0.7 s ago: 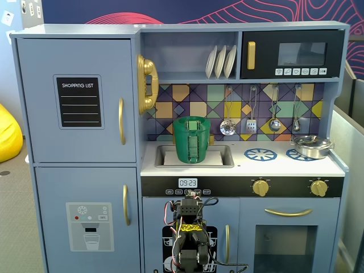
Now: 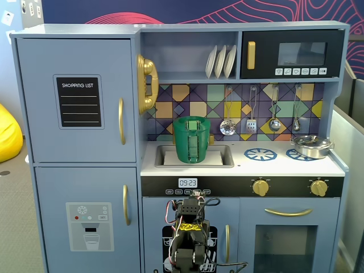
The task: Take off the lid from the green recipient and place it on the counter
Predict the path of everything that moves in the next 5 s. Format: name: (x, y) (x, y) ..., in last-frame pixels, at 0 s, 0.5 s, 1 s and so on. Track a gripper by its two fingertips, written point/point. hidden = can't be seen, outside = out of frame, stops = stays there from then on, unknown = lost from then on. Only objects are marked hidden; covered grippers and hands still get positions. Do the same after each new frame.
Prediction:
green plastic lid: (192, 123) (192, 123) (192, 123) (192, 123) (192, 123) (192, 121) (206, 117) (226, 125) (244, 141) (262, 157) (260, 158)
black robot gripper: (195, 204)/(187, 204) (196, 169)/(183, 168) (198, 133)/(180, 133) (200, 128)/(184, 128) (200, 125)/(187, 125) (199, 123)/(187, 123) (211, 119)/(200, 119) (230, 127)/(219, 126) (248, 143)/(237, 140) (265, 158)/(254, 155) (255, 156)/(241, 153)

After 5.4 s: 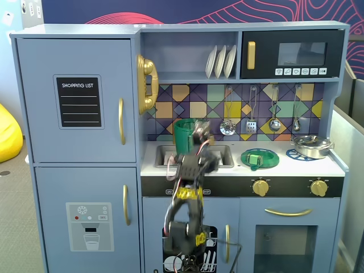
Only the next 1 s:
black robot gripper: (215, 158)/(202, 155) (196, 196)/(188, 196) (194, 202)/(189, 202)

